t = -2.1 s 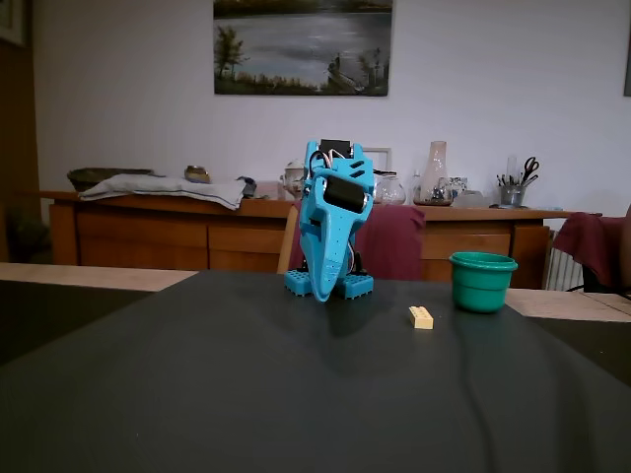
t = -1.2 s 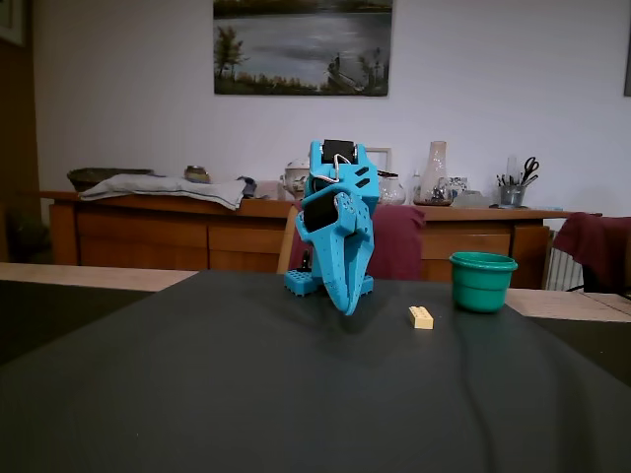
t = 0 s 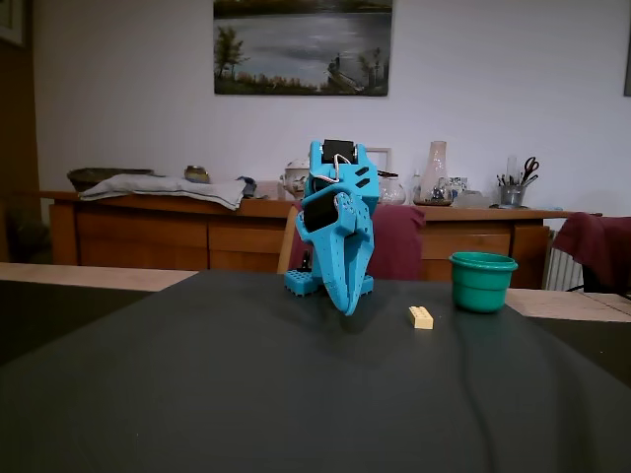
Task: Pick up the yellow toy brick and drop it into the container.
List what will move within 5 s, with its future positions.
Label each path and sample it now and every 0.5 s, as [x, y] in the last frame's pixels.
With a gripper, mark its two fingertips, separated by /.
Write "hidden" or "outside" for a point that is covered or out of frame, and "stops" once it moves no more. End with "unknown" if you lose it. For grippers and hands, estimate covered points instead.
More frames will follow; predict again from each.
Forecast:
gripper: [348, 311]/[348, 311] [348, 311]/[348, 311] [348, 304]/[348, 304] [347, 300]/[347, 300] [347, 300]/[347, 300] [347, 300]/[347, 300] [348, 290]/[348, 290] [349, 290]/[349, 290] [364, 217]/[364, 217] [405, 181]/[405, 181] [419, 208]/[419, 208]

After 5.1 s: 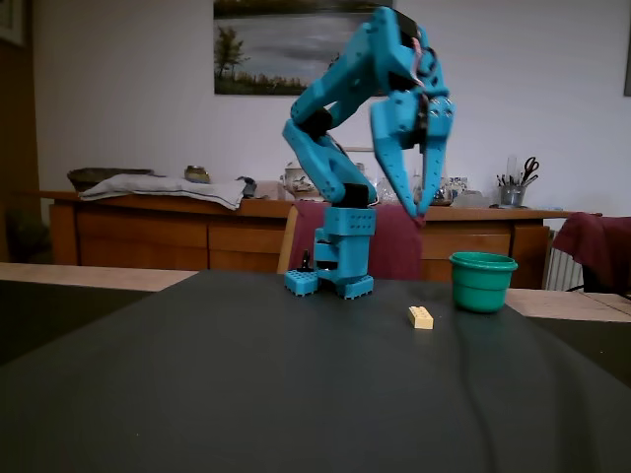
yellow toy brick: [421, 317] [421, 317] [421, 317] [421, 317] [421, 317] [421, 317] [421, 317] [423, 270] [426, 224] [461, 225] [486, 238]
gripper: [419, 215]/[419, 215] [413, 249]/[417, 249] [412, 274]/[436, 275] [416, 294]/[448, 293] [410, 315]/[445, 312] [407, 321]/[441, 318] [400, 324]/[432, 322] [401, 323]/[409, 322] [417, 229]/[426, 228] [457, 218]/[464, 216] [479, 248]/[486, 247]

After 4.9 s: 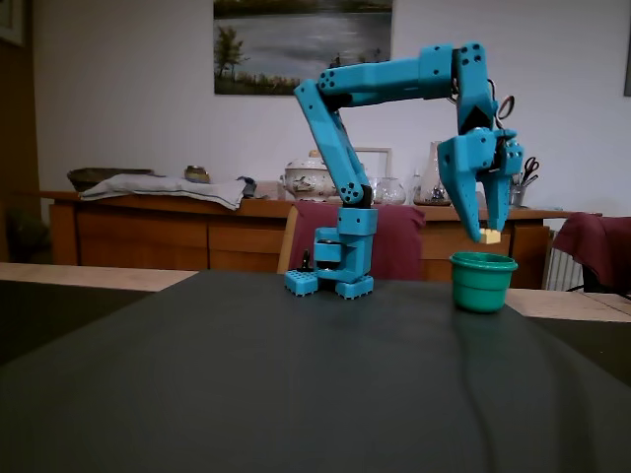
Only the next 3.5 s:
gripper: [479, 240]/[485, 239] [473, 246]/[479, 246] [477, 249]/[486, 248] [477, 251]/[477, 250] [375, 116]/[375, 116] [294, 241]/[294, 241] [291, 295]/[291, 295] [294, 294]/[294, 294]

